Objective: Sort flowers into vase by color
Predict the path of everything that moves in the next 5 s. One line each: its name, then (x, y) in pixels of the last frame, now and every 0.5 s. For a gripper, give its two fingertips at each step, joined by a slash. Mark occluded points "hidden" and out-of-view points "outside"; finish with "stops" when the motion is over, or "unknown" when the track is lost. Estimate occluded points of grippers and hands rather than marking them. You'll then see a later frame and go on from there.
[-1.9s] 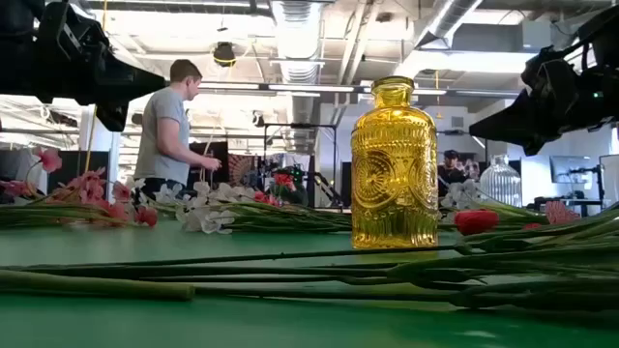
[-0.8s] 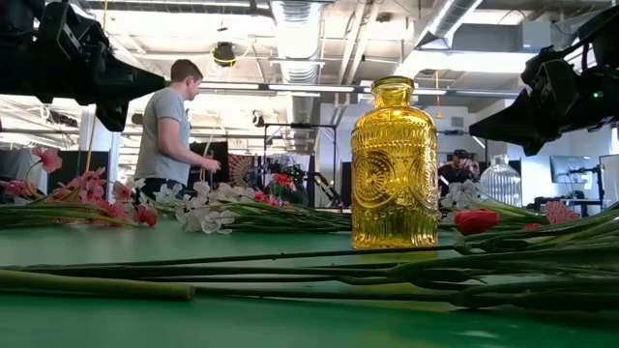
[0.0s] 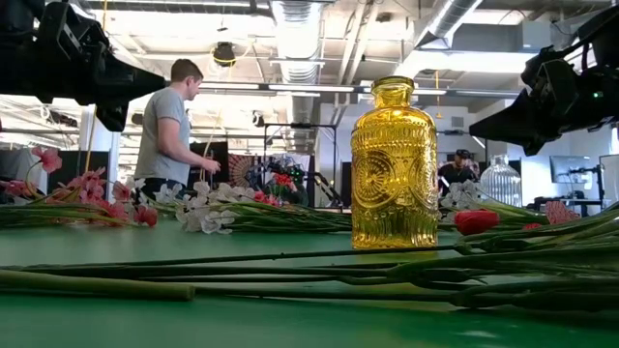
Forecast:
white flower bunch: (484, 204) (484, 204) (484, 204) (484, 204) (484, 204) (484, 204) (484, 204) (484, 204) (484, 204) (484, 204) (468, 176)
robot's left gripper: (166, 86)/(166, 86) (165, 85)/(165, 85) (159, 78)/(159, 78) (161, 71)/(161, 71) (173, 16)/(173, 16) outside (225, 7)/outside (222, 20)/(223, 3) stops
robot's right gripper: (469, 135)/(468, 137) (469, 135)/(468, 137) (469, 135)/(468, 137) (465, 114)/(465, 117) (464, 64)/(464, 69) (454, 21)/(454, 26) (456, 53)/(457, 67) (516, 146)/(537, 149) (532, 210)/(557, 209) (533, 233)/(553, 233) (499, 200)/(502, 201)

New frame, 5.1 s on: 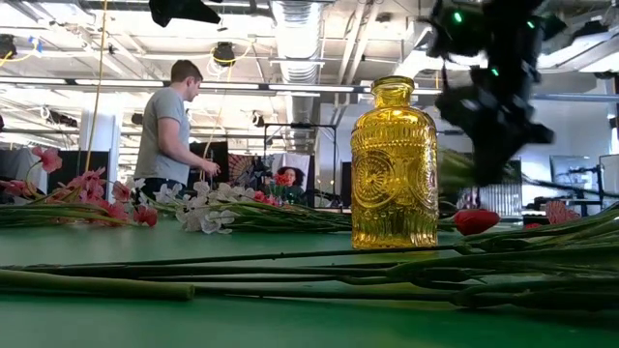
white flower bunch: (464, 169) (422, 78) (451, 26) (466, 30) (469, 40) (470, 47) (468, 49) (466, 62) (463, 79) (462, 85) (461, 90)
clear ribbed glass vase: (500, 190) (500, 190) (500, 190) (500, 190) (500, 190) (500, 190) (500, 190) (502, 191) (506, 191) (510, 191) (515, 191)
robot's right gripper: (478, 182)/(482, 184) (424, 97)/(426, 98) (447, 28)/(448, 30) (464, 54)/(466, 55) (470, 69)/(471, 70) (471, 74)/(472, 75) (471, 78)/(473, 78) (466, 86)/(467, 87) (469, 101)/(471, 102) (472, 105)/(474, 105) (468, 107)/(475, 109)

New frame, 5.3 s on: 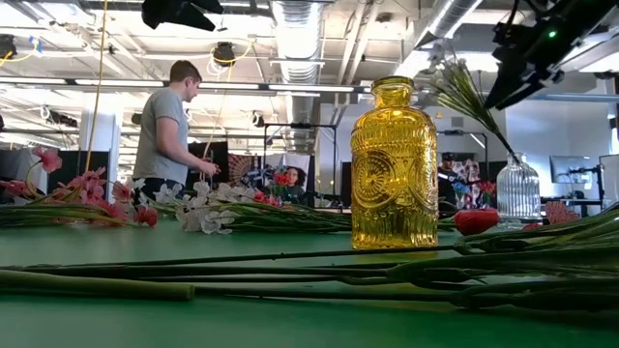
robot's left gripper: (216, 30)/(223, 15) (216, 29)/(223, 15) (216, 29)/(223, 16) (217, 29)/(223, 16) (216, 29)/(223, 15) (220, 29)/(227, 15) (229, 42)/(235, 28) stops
robot's right gripper: (483, 108)/(496, 110) (517, 93)/(531, 99) (522, 88)/(536, 101) (483, 88)/(494, 94) (506, 81)/(516, 94) (506, 92)/(507, 92) (518, 130)/(519, 130) (535, 135)/(535, 135) (525, 134)/(525, 134) (513, 137)/(513, 137) (533, 97)/(534, 97)

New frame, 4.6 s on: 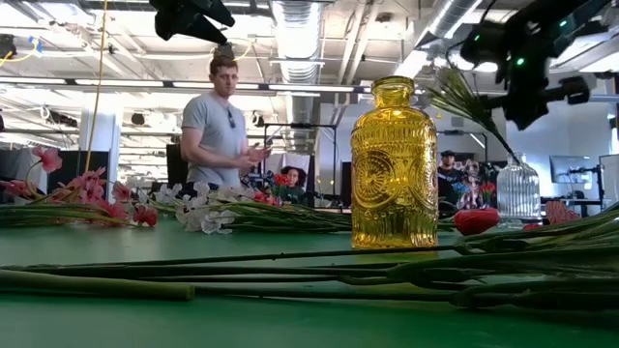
white flower bunch: (172, 201) (172, 201) (172, 201) (172, 201) (172, 201) (168, 202) (161, 204) (154, 195) (148, 144) (142, 94) (200, 40)
robot's left gripper: (227, 43)/(234, 28) (227, 43)/(234, 28) (227, 43)/(234, 28) (219, 73)/(230, 61) (213, 148)/(216, 147) (208, 201)/(200, 205) (202, 213)/(194, 217) (183, 213)/(182, 213) (176, 175)/(175, 175) (176, 108)/(176, 108) (215, 26)/(216, 24)
robot's right gripper: (518, 129)/(519, 129) (527, 90)/(528, 90) (474, 94)/(475, 94) (437, 73)/(438, 73) (434, 70)/(434, 71) (437, 67)/(438, 67) (441, 64)/(441, 65) (441, 64)/(441, 65) (431, 25)/(431, 27) outside outside

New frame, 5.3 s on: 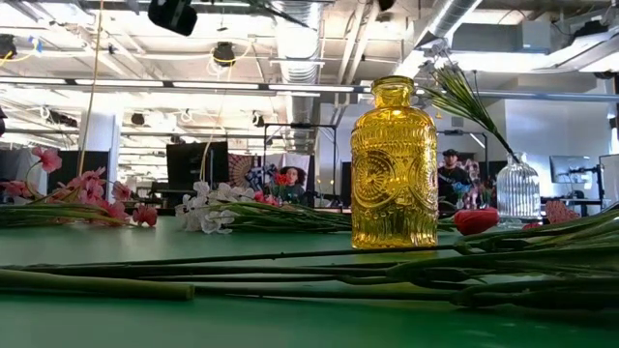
white flower bunch: (259, 6) (274, 6) (286, 9) (298, 12) (309, 17) hidden hidden (510, 23) (519, 27) (528, 31) (531, 36)
robot's left gripper: outside outside outside outside outside outside (261, 2)/outside stops
robot's right gripper: outside (289, 20)/outside (283, 18)/outside (278, 3)/(278, 1) outside outside outside (494, 27)/(494, 28) (513, 68)/(515, 69) (523, 79)/(524, 80) (518, 86)/(520, 87)

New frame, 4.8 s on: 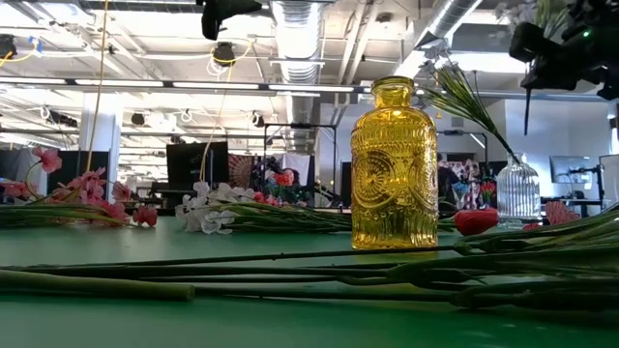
white flower bunch: (458, 95) (458, 95) (458, 95) (457, 95) (455, 97) (449, 101) (442, 102) (444, 97) stops
white flower bunch: (533, 33) (529, 40) (525, 47) (520, 55) (512, 66) (501, 77) (493, 82) (477, 87) (484, 91) stops
clear ribbed glass vase: (517, 191) (517, 191) (517, 191) (516, 191) (513, 191) (508, 190) (504, 189) (498, 189) stops
robot's left gripper: (262, 6)/outside (262, 5)/outside (263, 1)/outside (263, 1)/outside (261, 6)/outside (261, 9)/outside (261, 9)/outside (261, 9)/outside (261, 9)/outside (261, 7)/outside (257, 20)/outside
robot's right gripper: (521, 83)/(522, 84) (514, 89)/(516, 89) (514, 94)/(516, 95) (509, 102)/(510, 103) (498, 115)/(500, 115) (489, 129)/(491, 130) (484, 135)/(491, 135) (475, 128)/(494, 124) (468, 102)/(487, 93) (458, 93)/(467, 86) (467, 75)/(467, 84)

